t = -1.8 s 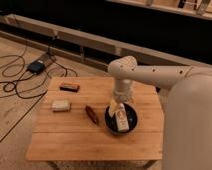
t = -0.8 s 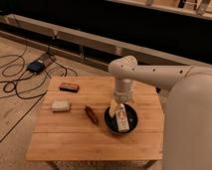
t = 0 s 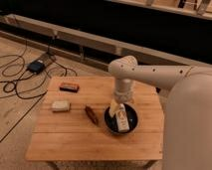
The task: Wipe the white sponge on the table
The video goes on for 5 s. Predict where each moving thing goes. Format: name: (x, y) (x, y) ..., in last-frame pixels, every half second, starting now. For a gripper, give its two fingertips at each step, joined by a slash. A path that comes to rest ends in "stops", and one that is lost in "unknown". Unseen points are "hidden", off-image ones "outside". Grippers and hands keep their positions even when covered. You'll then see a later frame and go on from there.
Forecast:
robot's right gripper: (113, 118)/(133, 109) (113, 118)/(133, 109) (113, 117)/(133, 109) (98, 113)/(115, 100) (82, 114)/(96, 97) (73, 114)/(84, 95) (68, 113)/(76, 94) (66, 112)/(73, 94) (66, 114)/(71, 96) (65, 116)/(70, 101) (66, 111)/(68, 106)

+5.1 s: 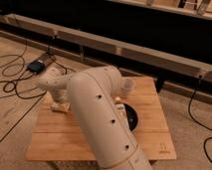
white sponge: (60, 107) (69, 108) (79, 107) hidden hidden hidden hidden hidden hidden hidden (65, 120)
robot's right gripper: (67, 110)/(68, 107) (76, 109)/(76, 108) (86, 107)/(86, 106) (80, 104)/(80, 103) (72, 108)/(72, 107) (76, 116)/(76, 115) (88, 109)/(88, 108) (84, 101)/(84, 100) (74, 103)/(74, 102) (69, 111)/(70, 110) (71, 120)/(71, 118)

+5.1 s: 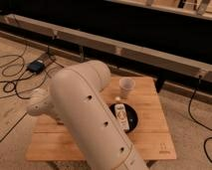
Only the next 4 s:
robot's right gripper: (73, 121)/(73, 119) (88, 118)/(88, 117) (90, 108)/(90, 107) (80, 103)/(80, 102) (72, 107)/(72, 105) (75, 113)/(75, 111) (82, 111)/(82, 109) (79, 116)/(83, 102) (78, 118)/(83, 100)

